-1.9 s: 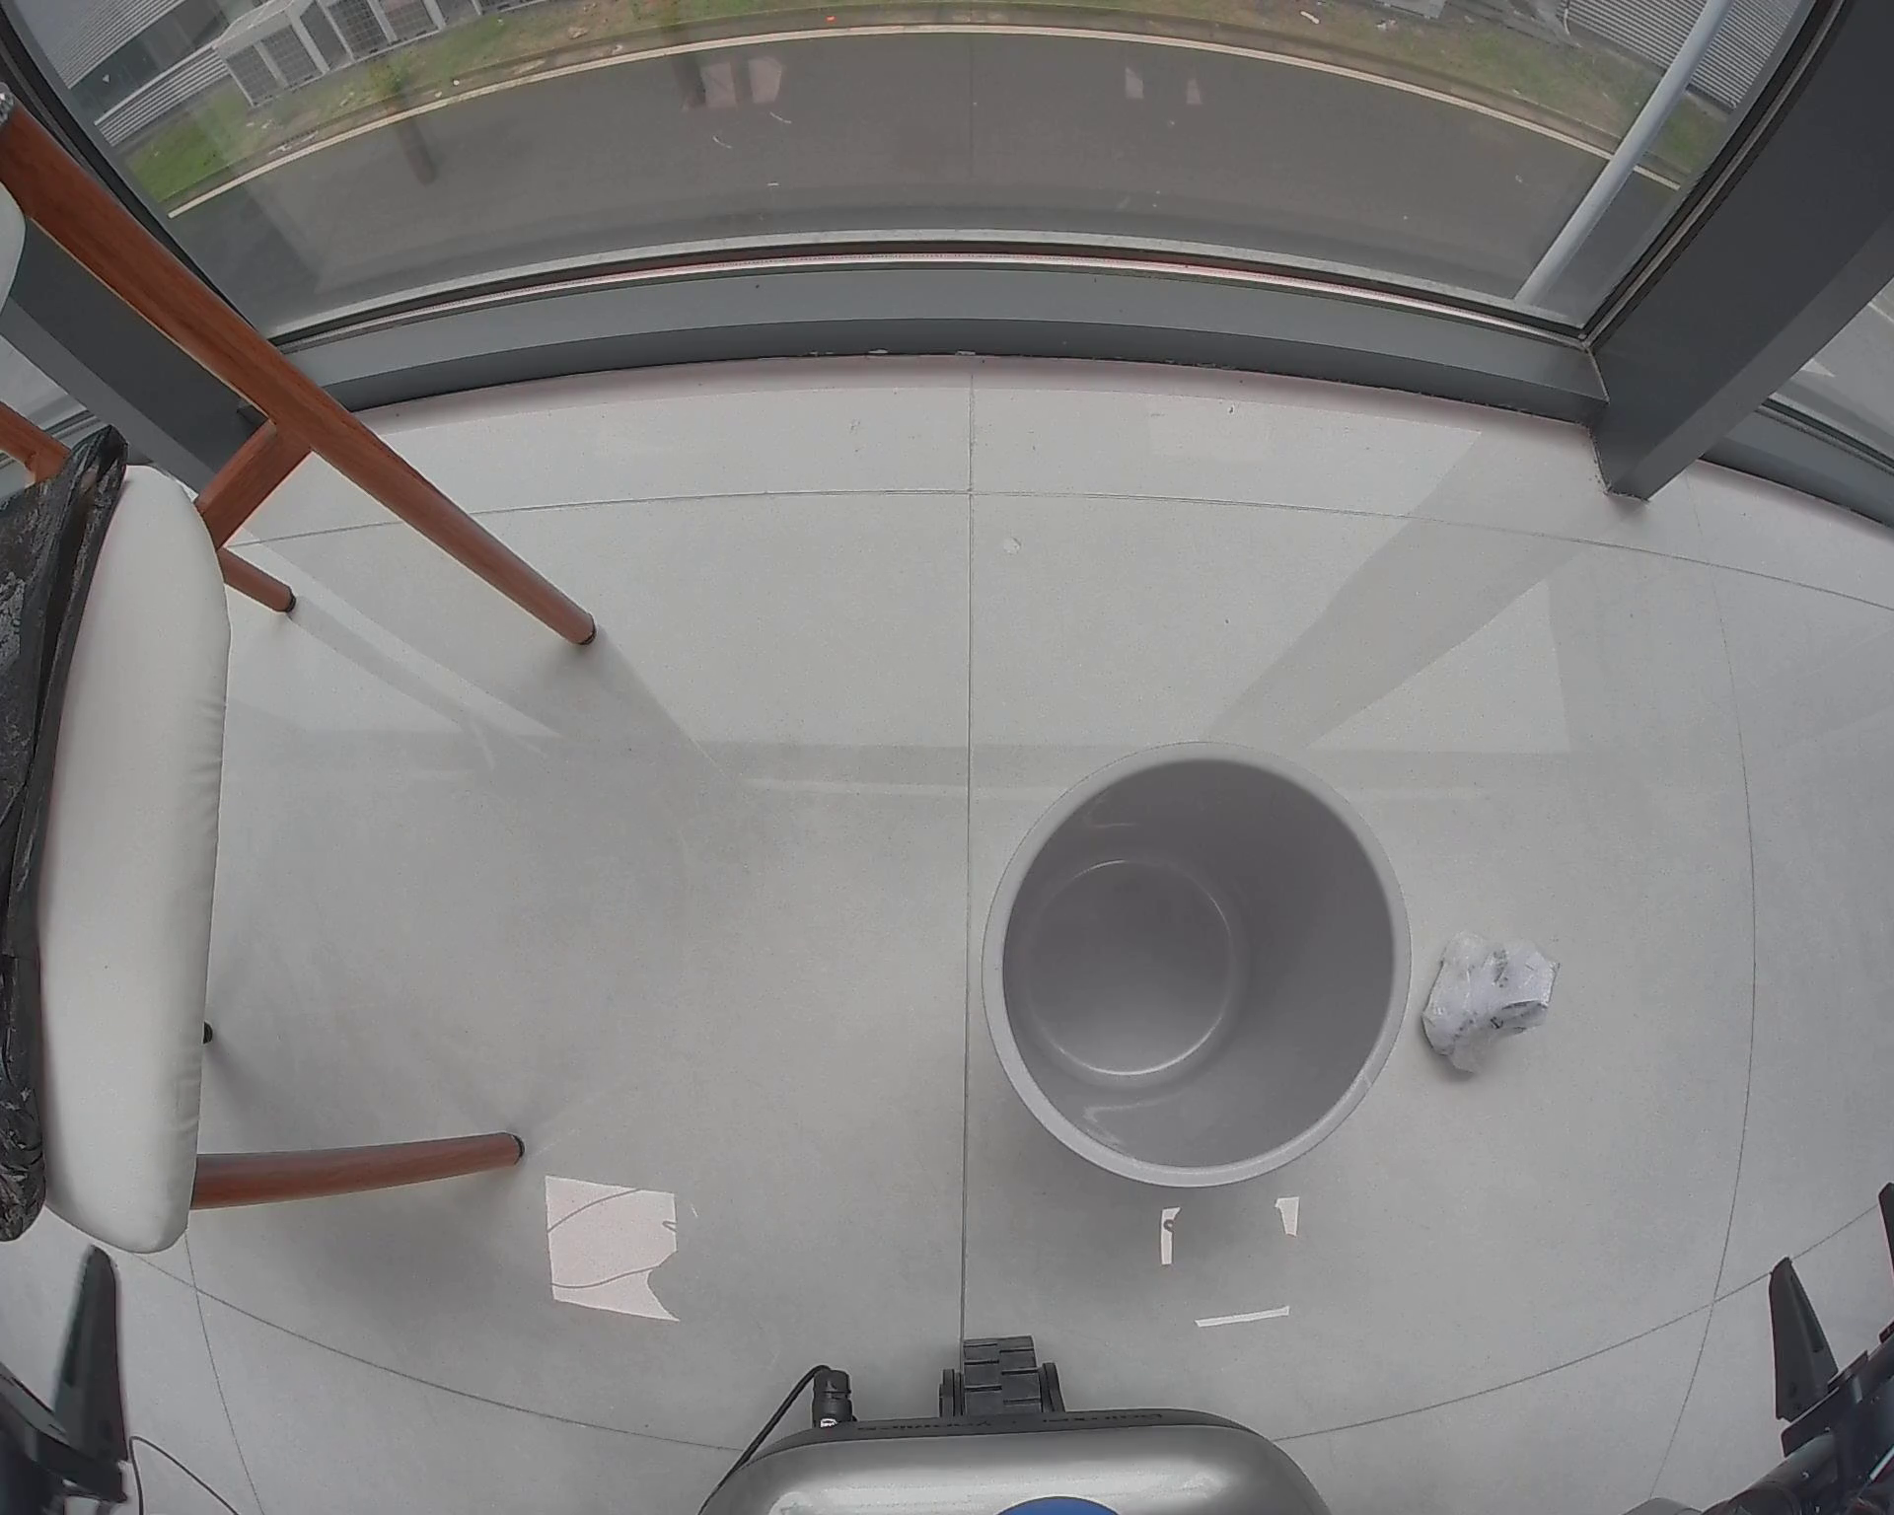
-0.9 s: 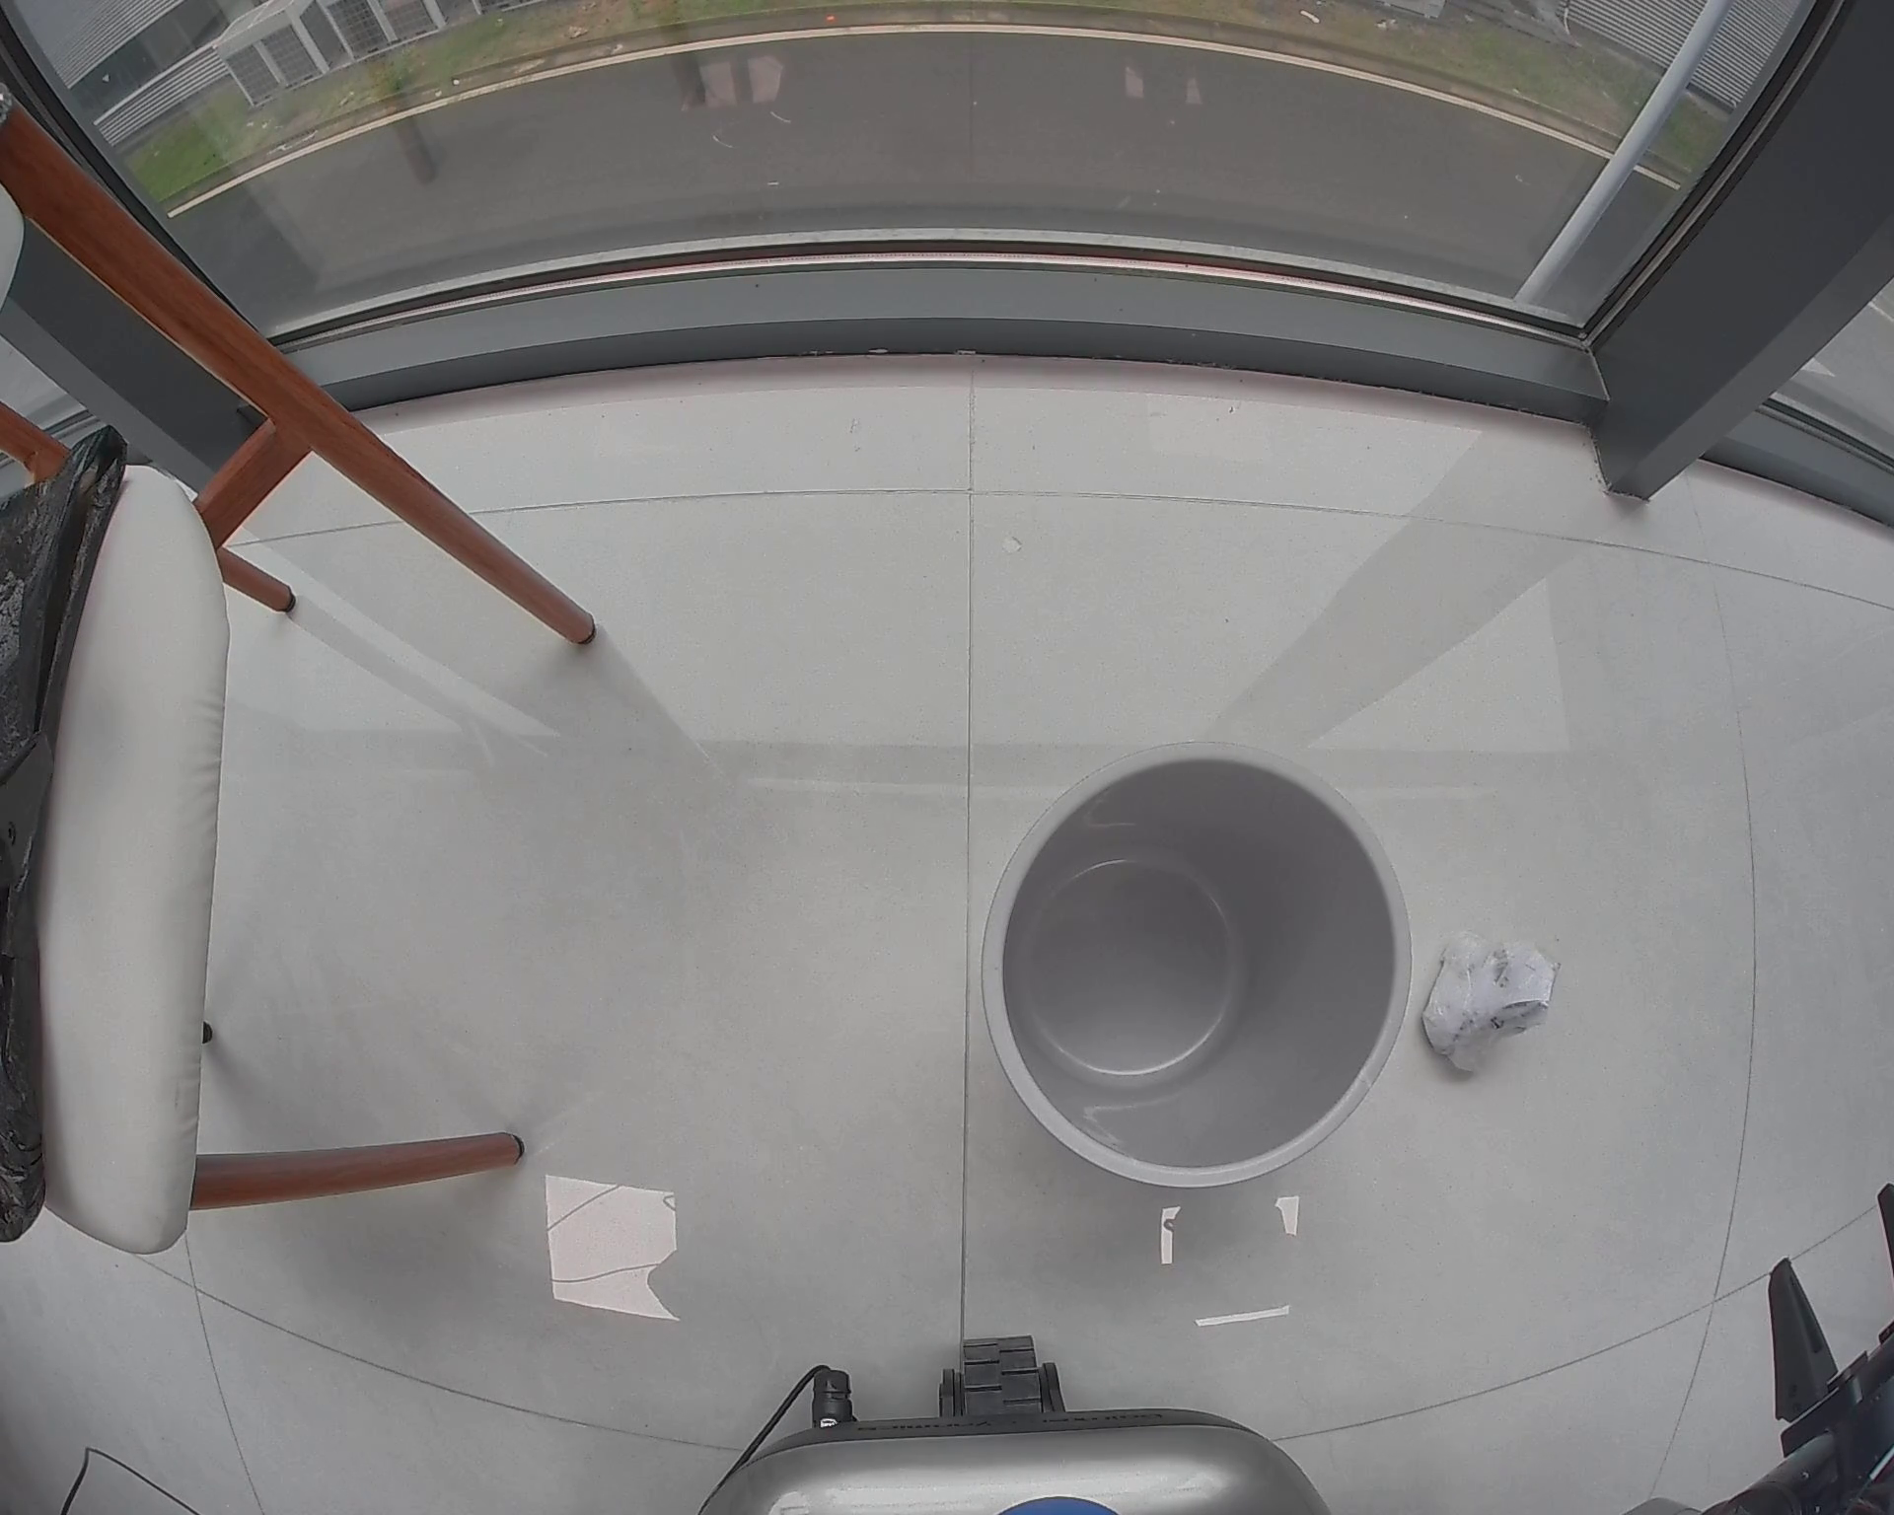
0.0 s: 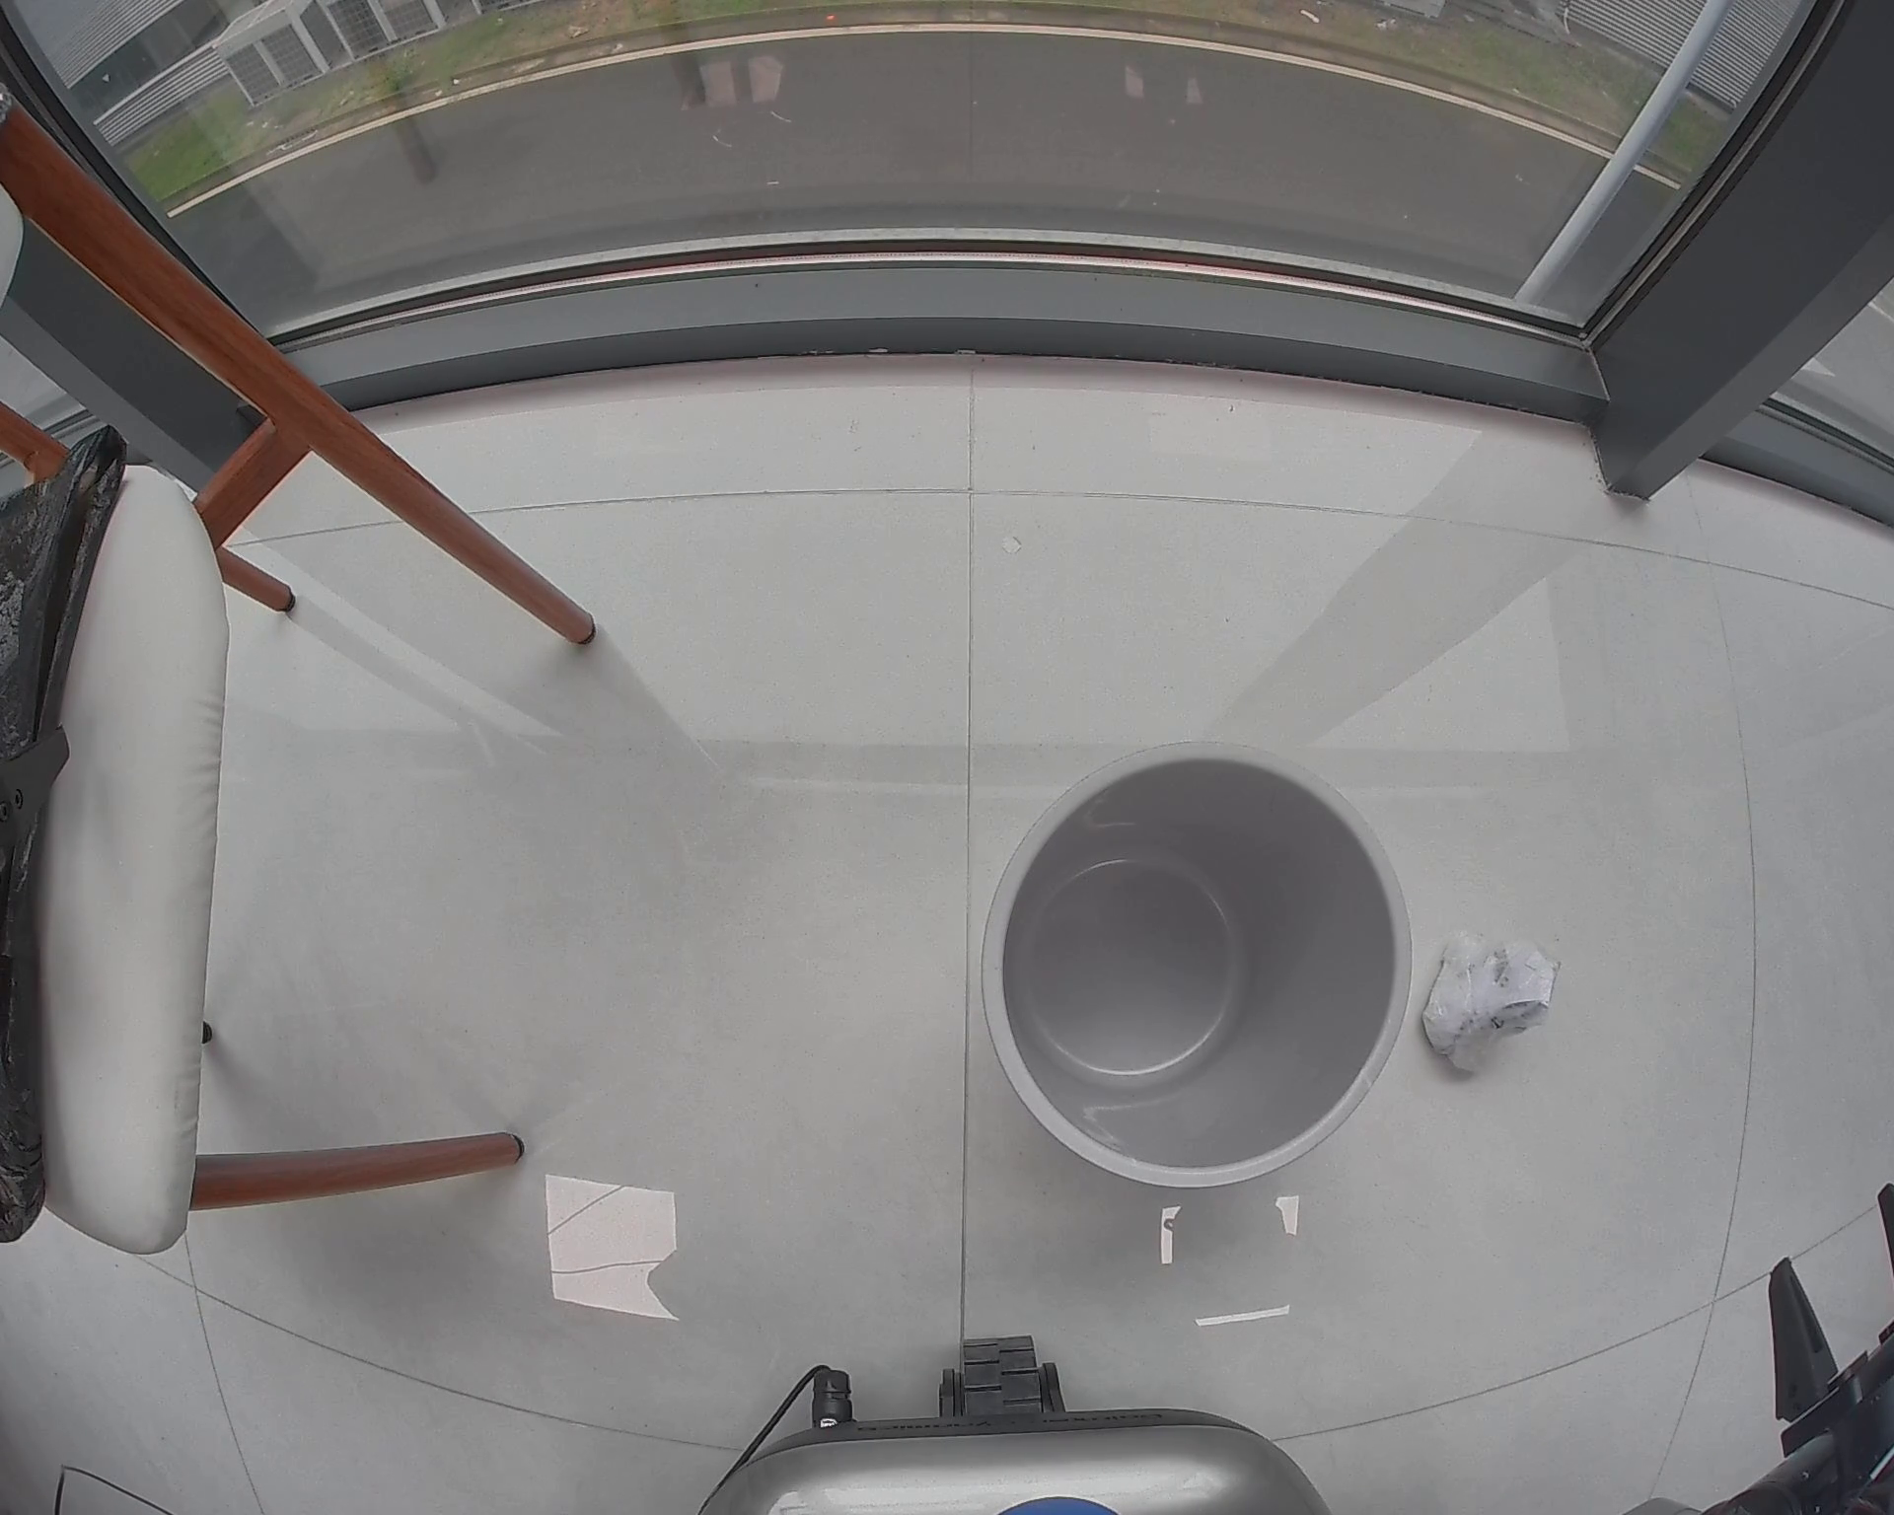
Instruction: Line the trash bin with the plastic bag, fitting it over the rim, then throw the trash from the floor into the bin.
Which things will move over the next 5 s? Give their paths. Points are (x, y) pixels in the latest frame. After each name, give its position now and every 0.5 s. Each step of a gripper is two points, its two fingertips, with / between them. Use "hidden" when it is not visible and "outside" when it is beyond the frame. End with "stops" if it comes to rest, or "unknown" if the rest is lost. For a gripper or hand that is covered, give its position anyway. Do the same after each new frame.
black plastic bag: (18, 799) (16, 803) (17, 814) (70, 933) (116, 957) (176, 989) (276, 999) (369, 1089) (386, 1090) (479, 829) (556, 696)
robot's left gripper: outside/(60, 744) outside/(65, 783) (36, 816)/(42, 814) (107, 893)/(112, 893) (112, 979)/(111, 987) (115, 1103)/(112, 1116) (93, 1220)/(89, 1238) (97, 1366)/(92, 1385) (64, 1312)/(52, 1323) (109, 765)/(99, 773) (341, 563)/(342, 560)

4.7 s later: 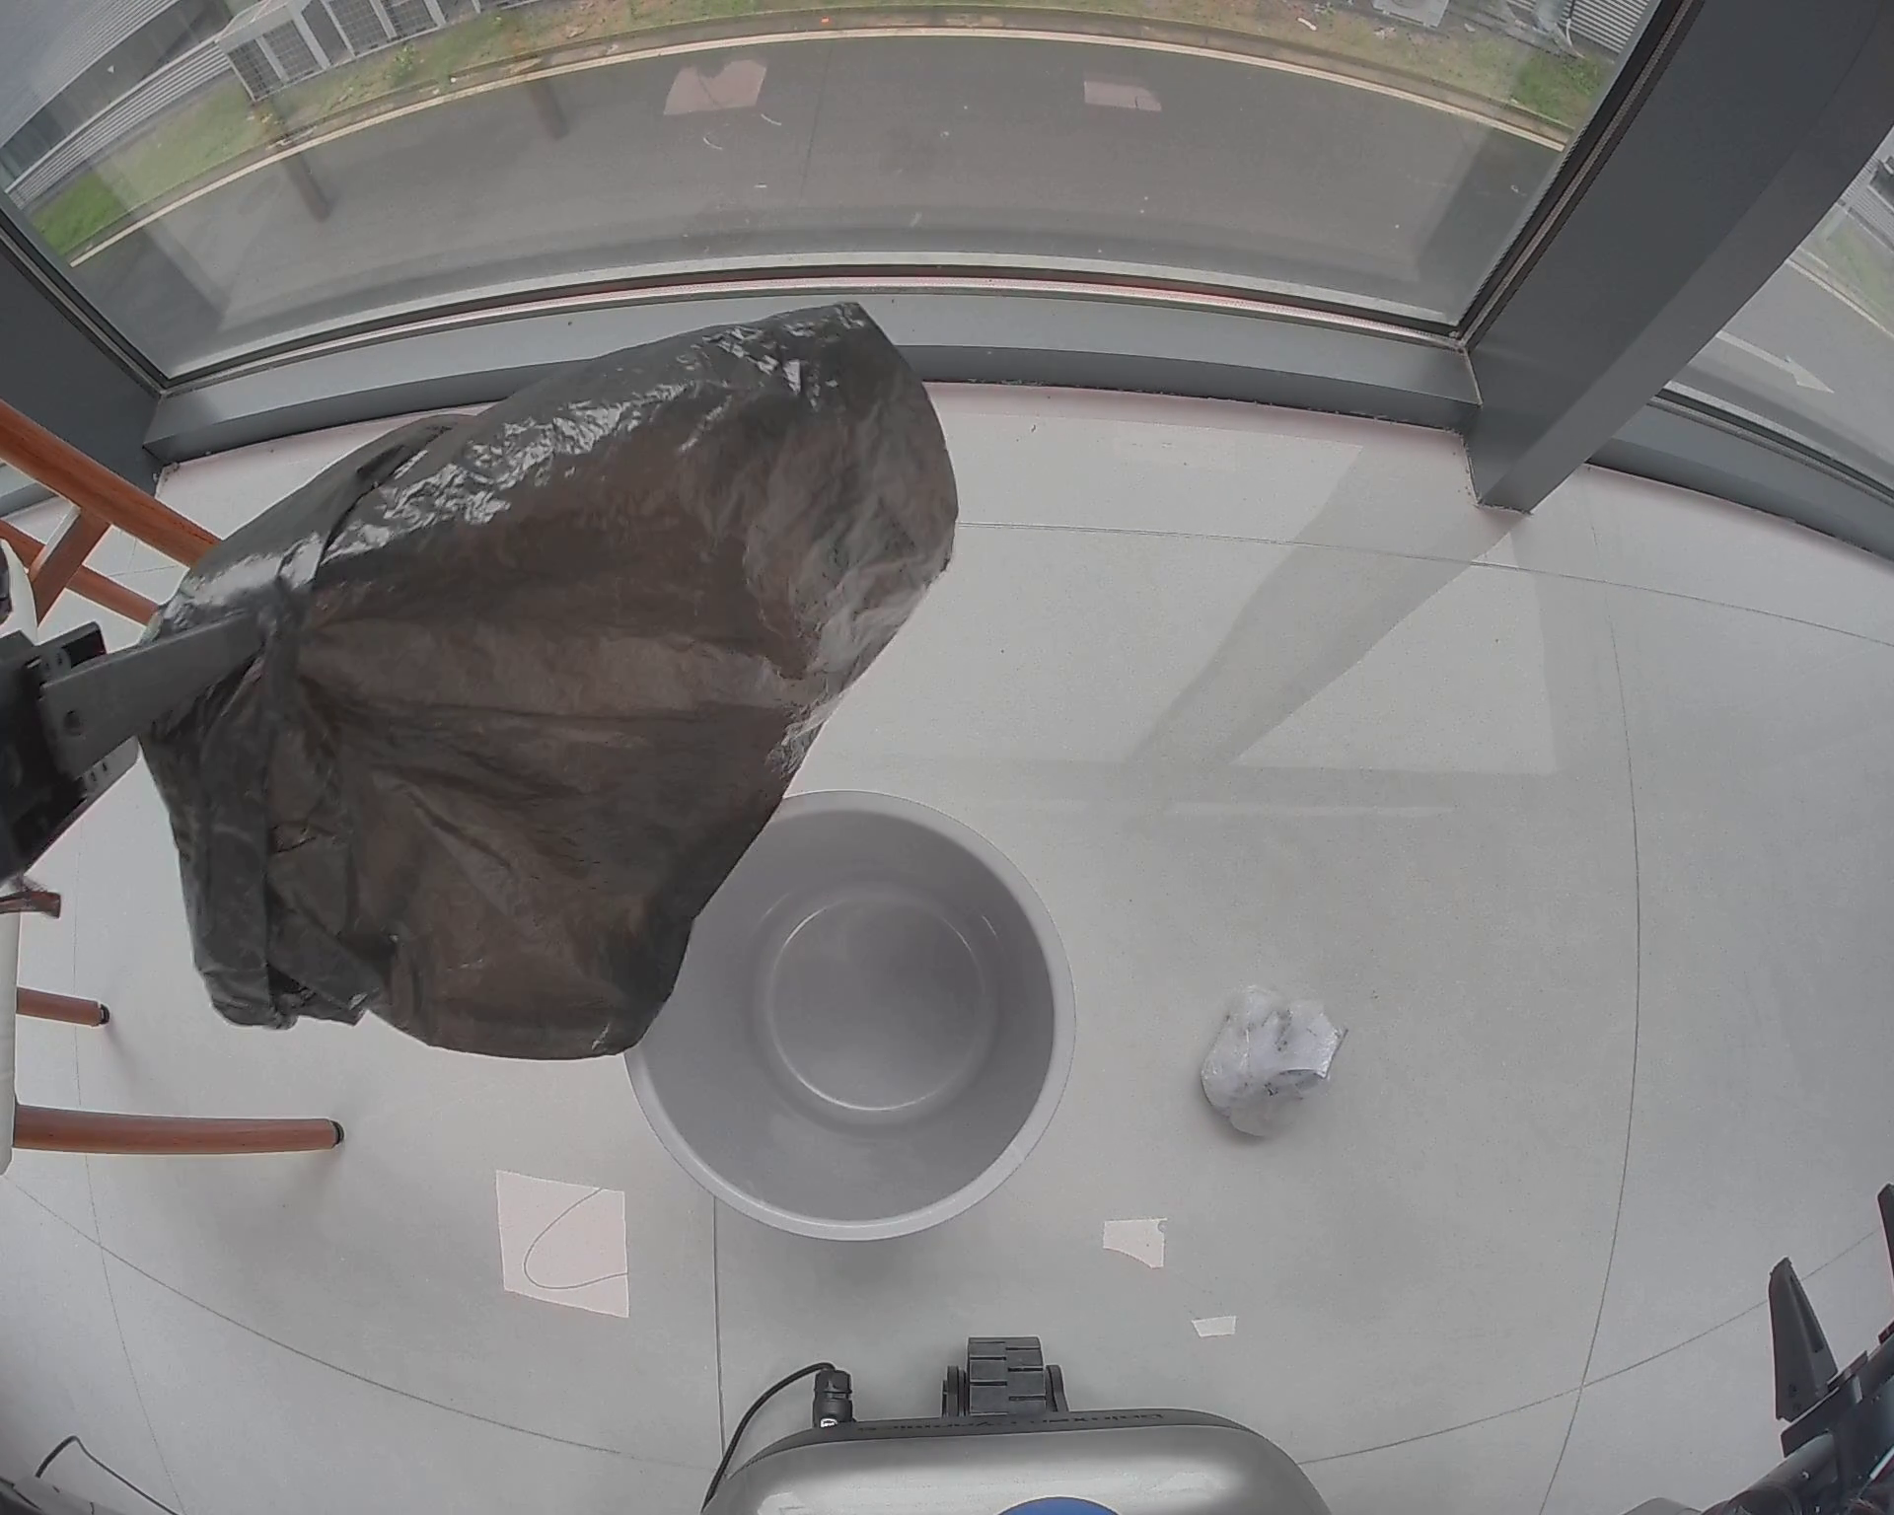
black plastic bag: (548, 681) (613, 688) (803, 662) (678, 808) (675, 778) (867, 926) (838, 955) (810, 983) (781, 1012) (711, 1006) (707, 996)
robot's left gripper: (242, 630)/(237, 633) (447, 554)/(450, 551) (812, 697)/(818, 693) (436, 903)/(435, 904) (145, 807)/(129, 815) (528, 1097)/(527, 1119) (492, 1332)/(495, 1352) (559, 1011)/(565, 1031) (648, 1256)/(654, 1272) (495, 1344)/(502, 1356) (560, 1154)/(568, 1167)
robot's right gripper: (1786, 1262)/(1885, 1196) (1786, 1262)/(1885, 1196) (1786, 1262)/(1885, 1196) (1786, 1262)/(1884, 1197) (1786, 1262)/(1884, 1197) (1787, 1261)/(1885, 1196) (1787, 1261)/(1885, 1196) (1787, 1261)/(1885, 1196) (1787, 1261)/(1885, 1196) (1785, 1263)/(1884, 1197) (1863, 1187)/outside

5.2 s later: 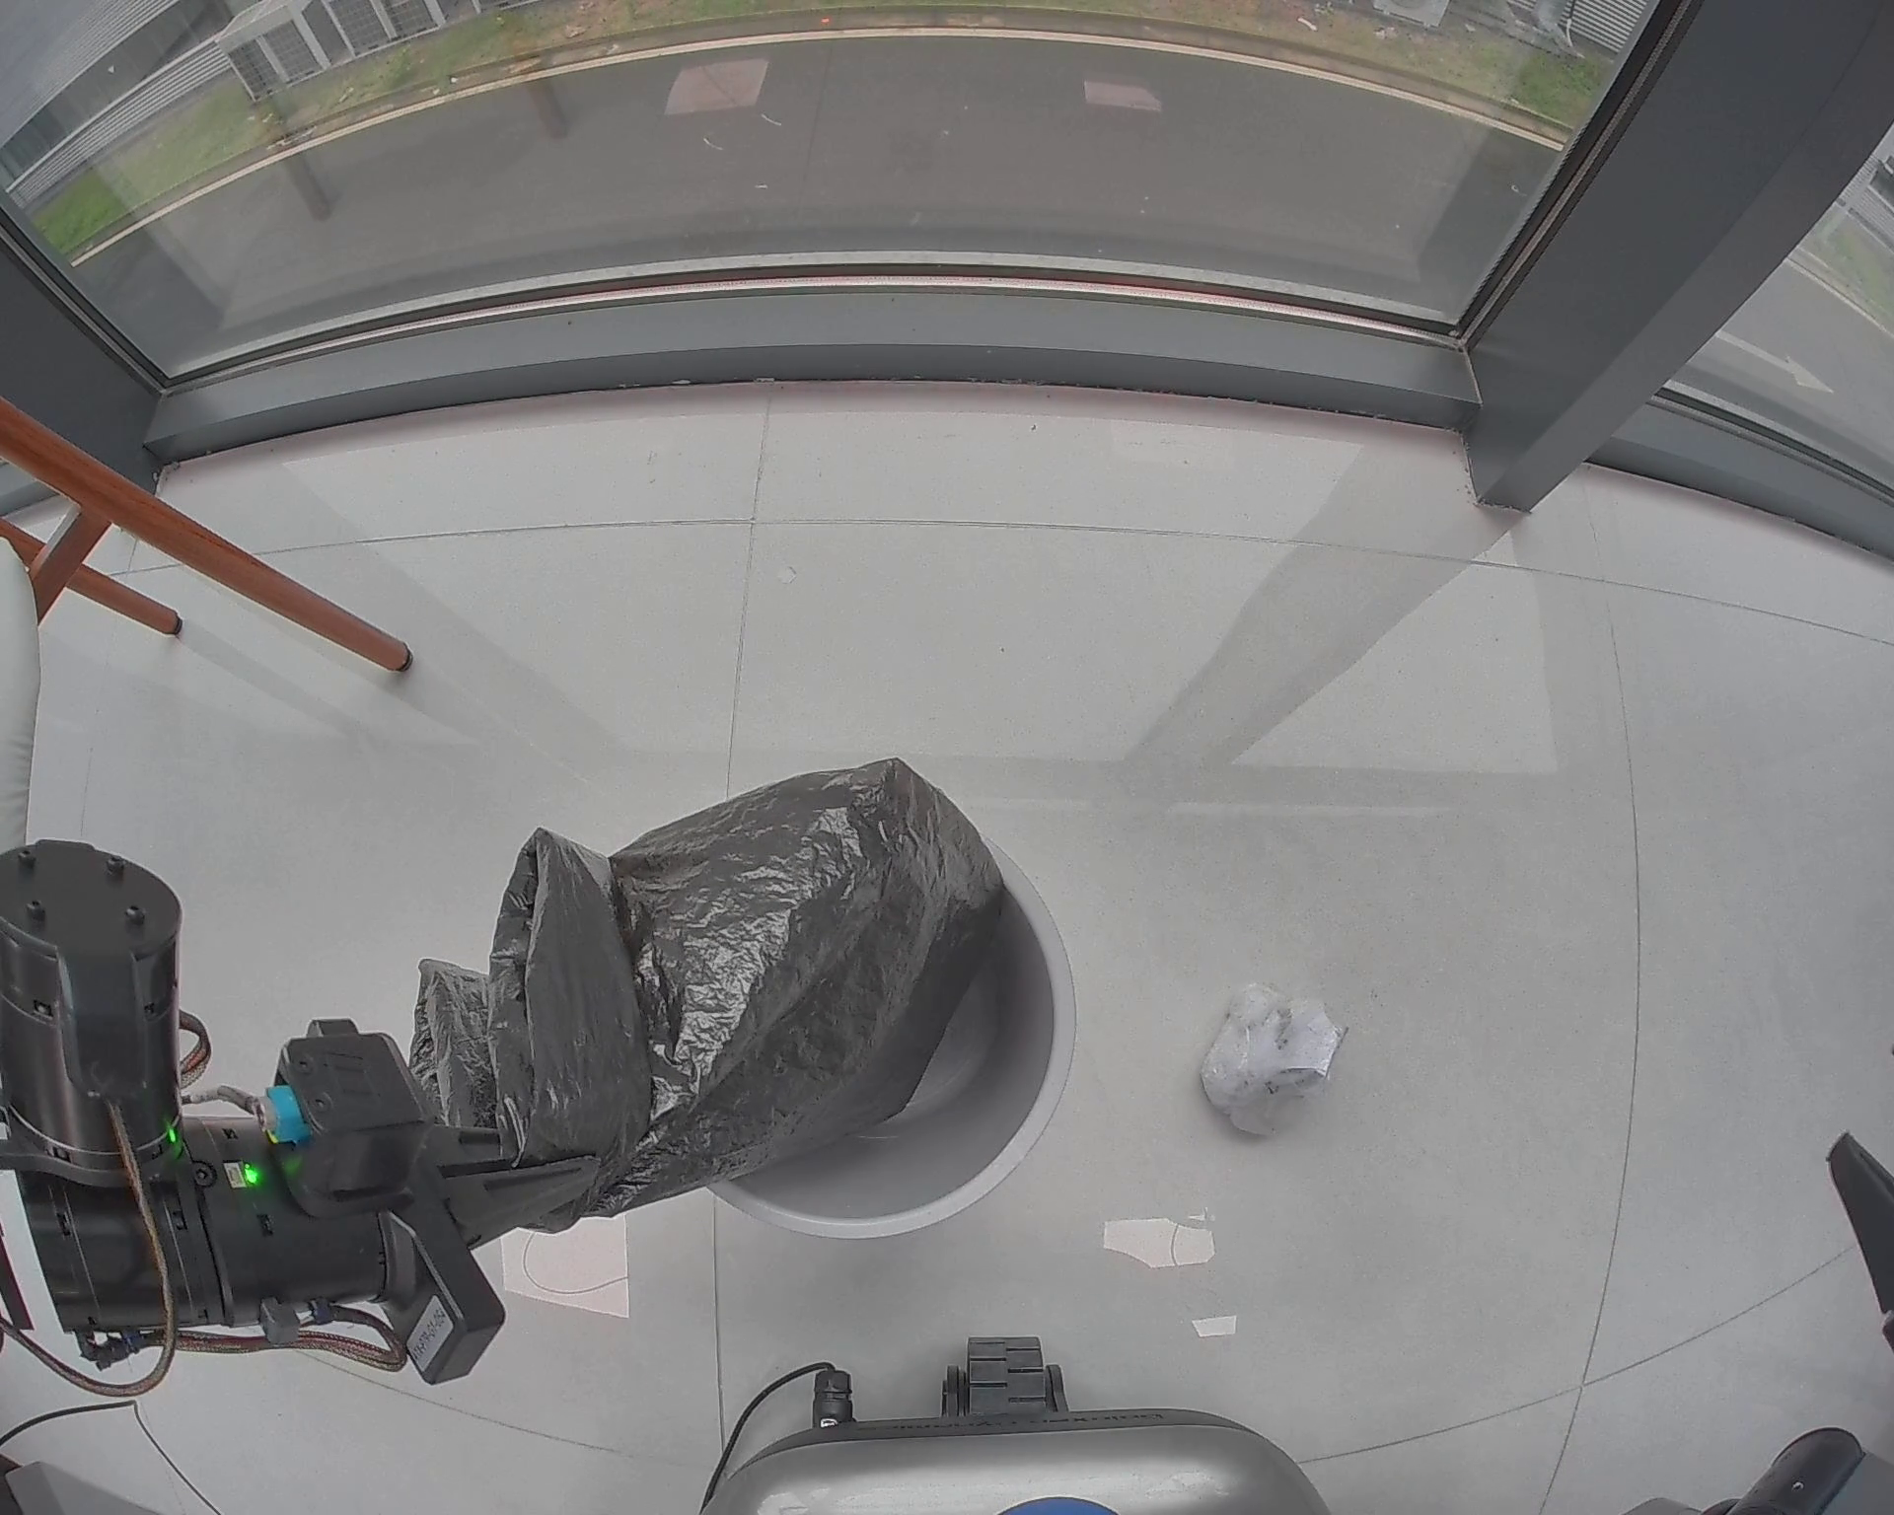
black plastic bag: (722, 991) (716, 1021) (708, 1049) (703, 1058) (703, 1056) (703, 1071) (701, 1095) (691, 1080) (680, 1065) (694, 1020) (744, 1011)
robot's left gripper: (582, 1163)/(590, 1175) (600, 1196)/(608, 1209) (589, 1237)/(596, 1250) (580, 1260)/(587, 1273) (578, 1249)/(585, 1262) (576, 1270)/(583, 1282) (586, 1307)/(592, 1319) (571, 1273)/(577, 1285) (528, 1226)/(535, 1237) (545, 1141)/(552, 1154) (622, 1155)/(623, 1168)
robot's right gripper: (1850, 1143)/outside (1533, 1022)/(1600, 927) (1171, 948)/(1176, 945) (977, 928)/(983, 926) (843, 1036)/(849, 1033) (829, 1016)/(835, 1013) (877, 786)/(883, 785) (765, 945)/(771, 942) (753, 1003)/(758, 1000) (805, 869)/(811, 866) (956, 857)/(963, 854)

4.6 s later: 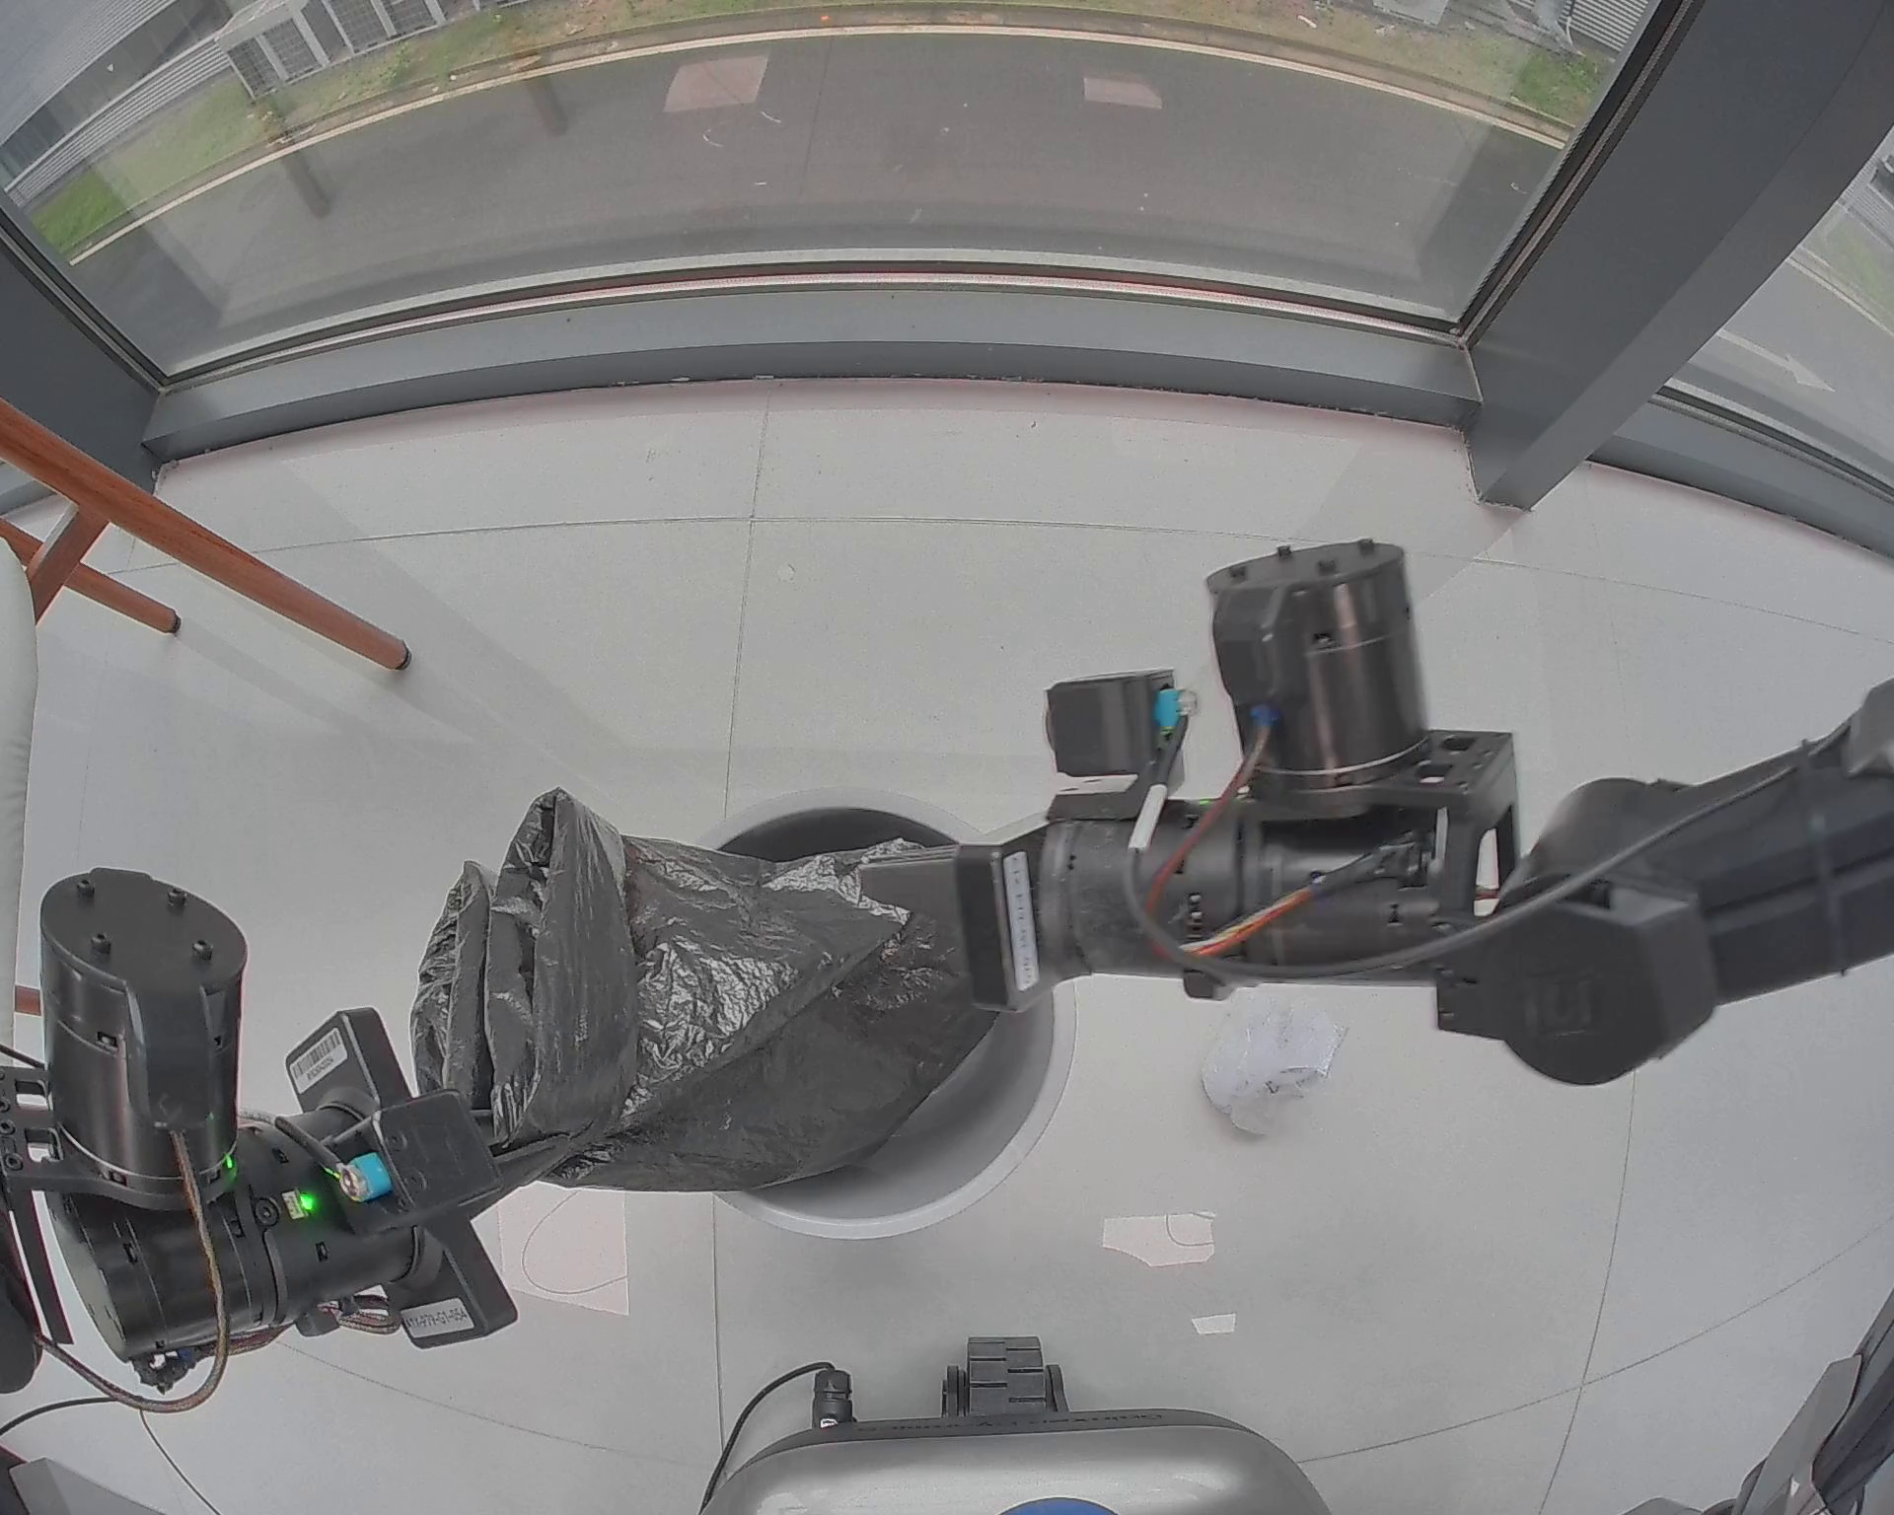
black plastic bag: (699, 1009) (755, 1012) (767, 1026) stops
robot's left gripper: (551, 1136)/(557, 1148) (654, 1158)/(653, 1171) (721, 1194)/(716, 1205) (731, 1211)/(726, 1222) (734, 1211)/(729, 1222) (732, 1210)/(728, 1221) (726, 1219)/(722, 1230) (721, 1220)/(717, 1231) (724, 1210)/(720, 1222) (725, 1197)/(721, 1209) (713, 1185)/(710, 1197)
robot's right gripper: (855, 875)/(862, 873) (957, 859)/(964, 857) (893, 952)/(900, 948) (751, 1076)/(897, 990) (694, 1102)/(858, 1002) (740, 1096)/(894, 1004) (824, 1044)/(976, 955) (795, 994)/(954, 907) (724, 1061)/(880, 965) (779, 1096)/(927, 994) (845, 1108)/(994, 1002)

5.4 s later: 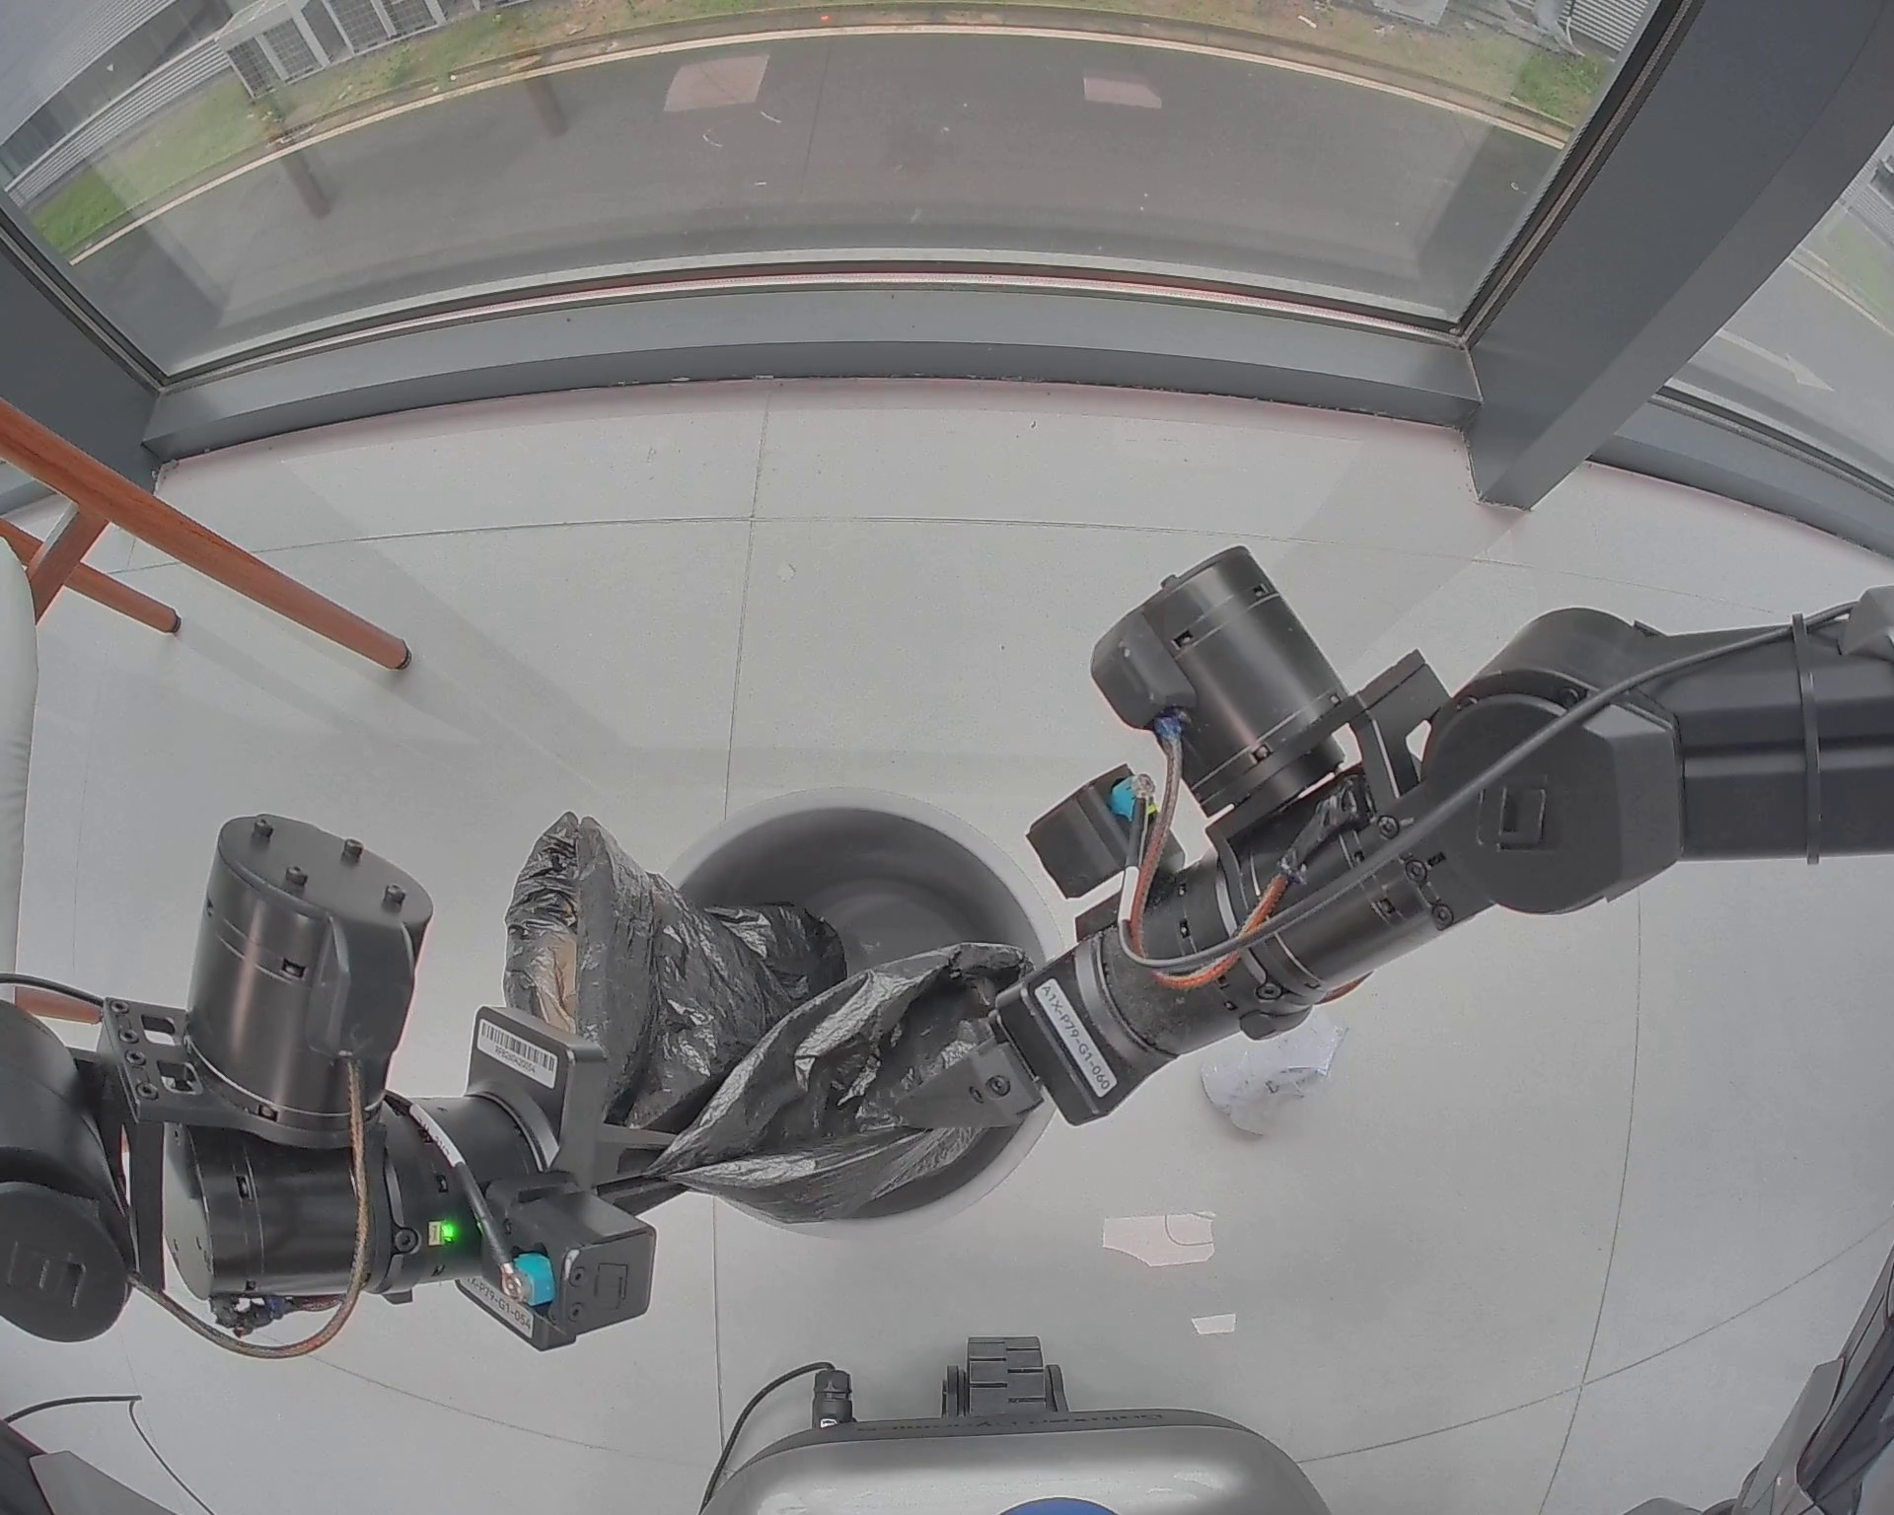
black plastic bag: (761, 1030) (758, 1018) (755, 1006) (752, 994) (764, 985) (776, 975) (792, 1002) (807, 1030) (815, 1040) (821, 1028) (832, 995)
robot's left gripper: (694, 1162)/(692, 1175) (671, 1148)/(670, 1161) (659, 1138)/(658, 1151) (618, 1110)/(619, 1123) (588, 1056)/(592, 1069) (626, 1088)/(631, 1101) (684, 1122)/(689, 1134) (688, 1126)/(798, 1321) (714, 1038)/(853, 1232) (721, 1090)/(792, 1197) (715, 1030)/(721, 1038)
robot's right gripper: (908, 1110)/(1054, 1005) (967, 1061)/(1111, 971) (986, 996)/(1082, 942) (964, 880)/(971, 876) (941, 813)/(948, 810) (973, 844)/(980, 841) (1034, 917)/(1041, 913) (1053, 968)/(1060, 964) (1064, 1001)/(1071, 997) (1051, 1007)/(1058, 1002) (1050, 1018)/(1057, 1013)

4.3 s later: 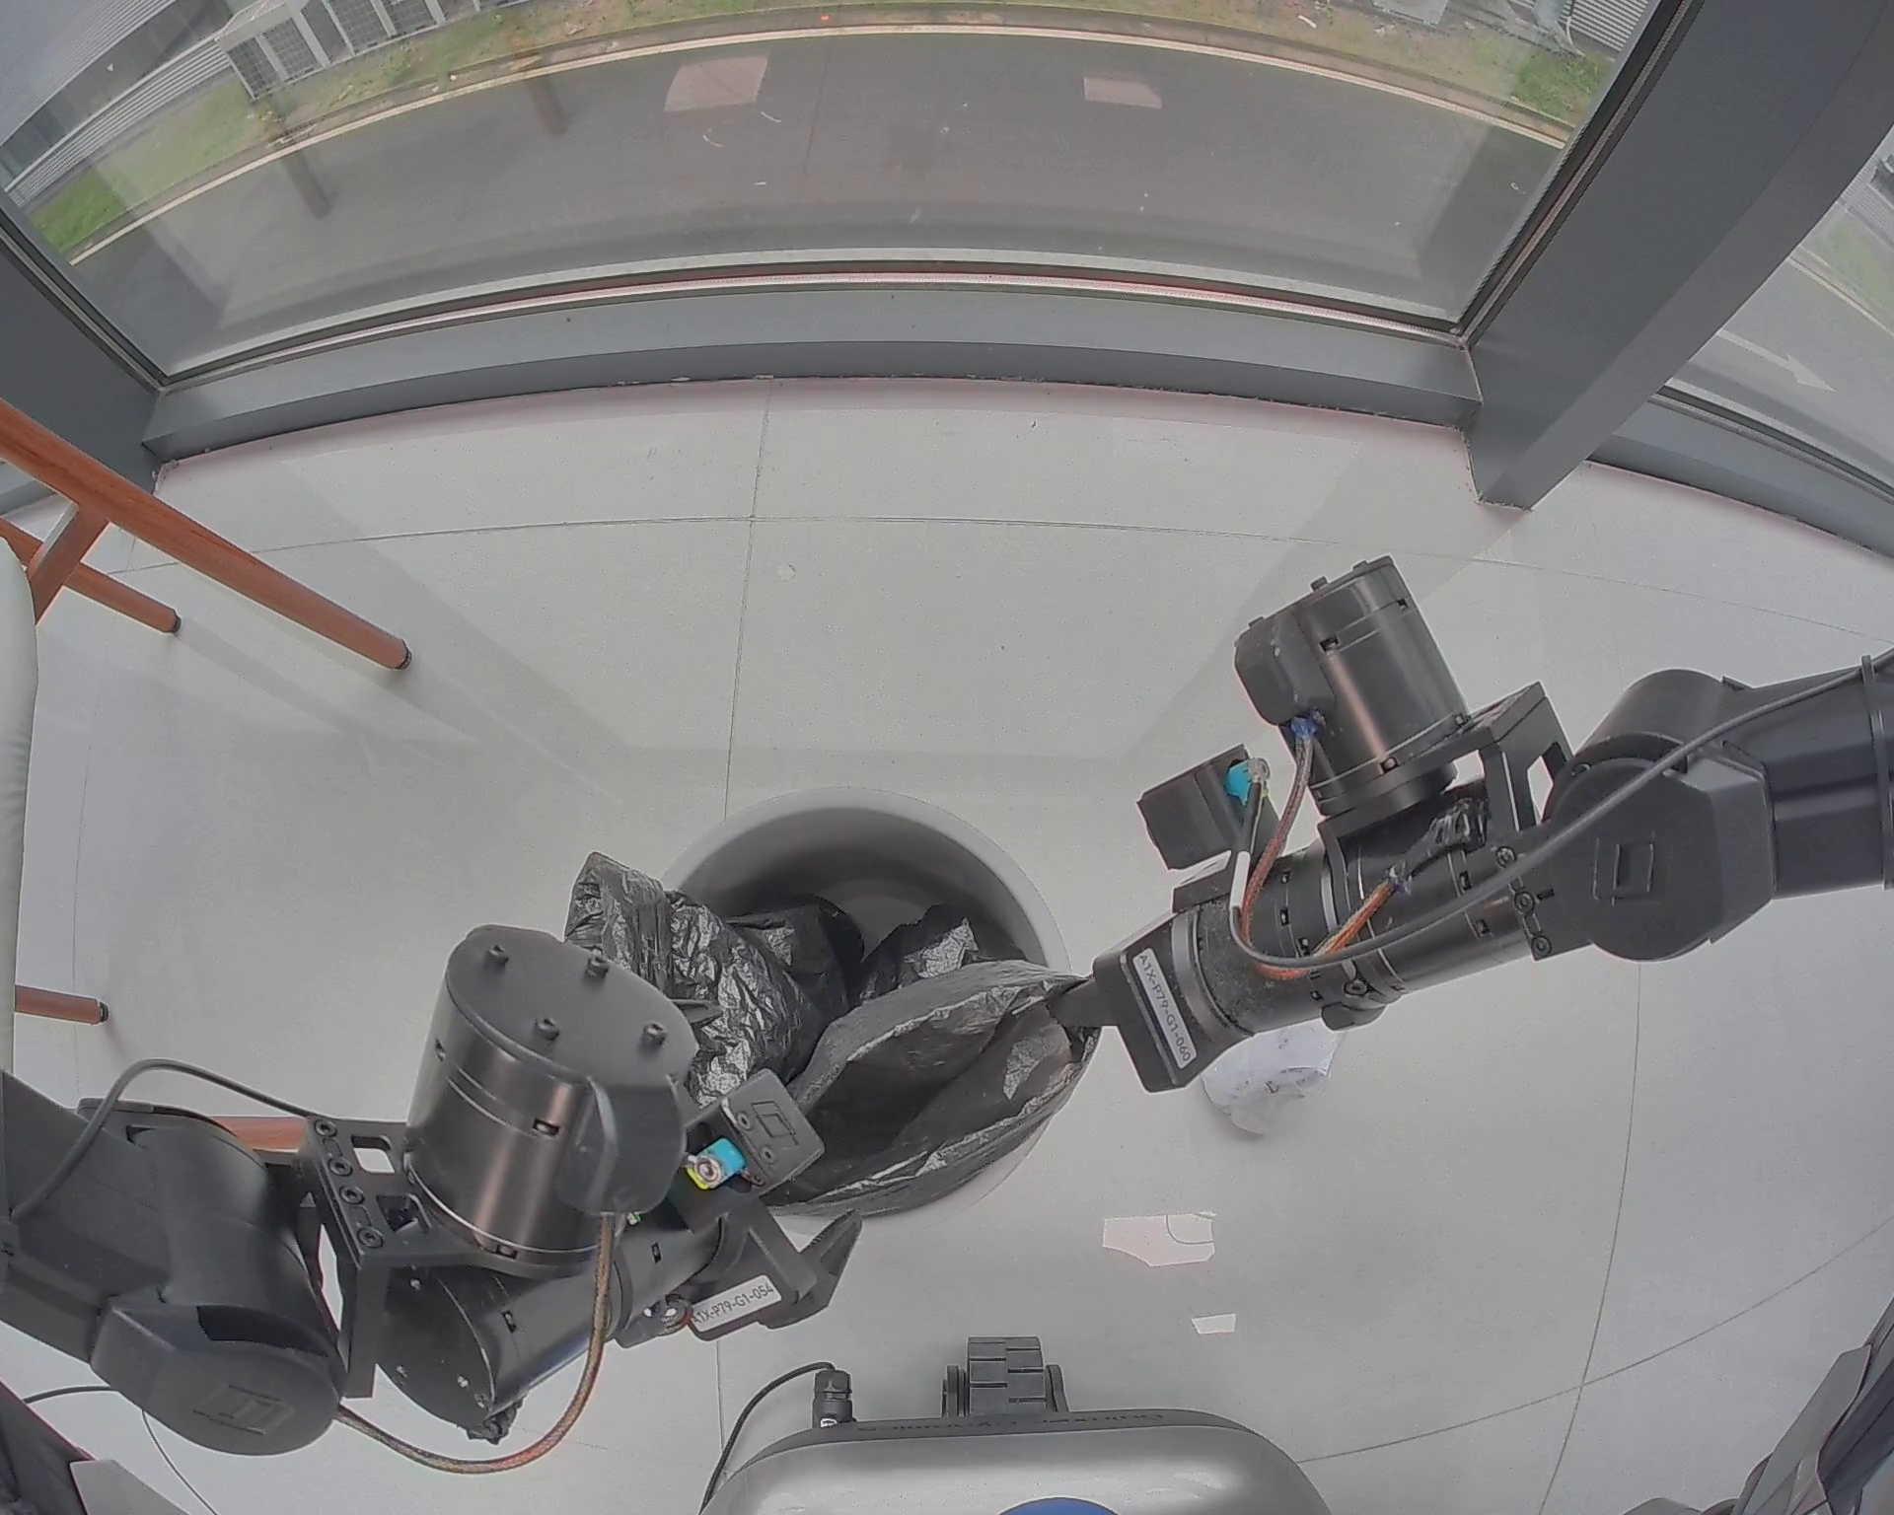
black plastic bag: (817, 1042) (828, 1008) (839, 975) (861, 939) (870, 923) (864, 923) stops
robot's left gripper: (718, 1029)/(849, 1221) (701, 1086)/(708, 1095) (724, 932)/(731, 940) (817, 791)/(824, 799) (831, 764)/(838, 772) (825, 758)/(831, 765) (734, 723)/(847, 887) (723, 881)/(799, 1102) (776, 953)/(826, 1171) (829, 1057)/(846, 1150) (791, 1070)/(792, 1078)
robot's right gripper: (1060, 1005)/(1066, 1001) (1050, 1015)/(1057, 1010) (1055, 1002)/(1062, 997) (1120, 873)/(1127, 870) (1166, 878)/(1182, 871) (1128, 896)/(1260, 846) (1159, 925)/(1291, 868) (1159, 959)/(1291, 893) (1142, 965)/(1278, 892) stops

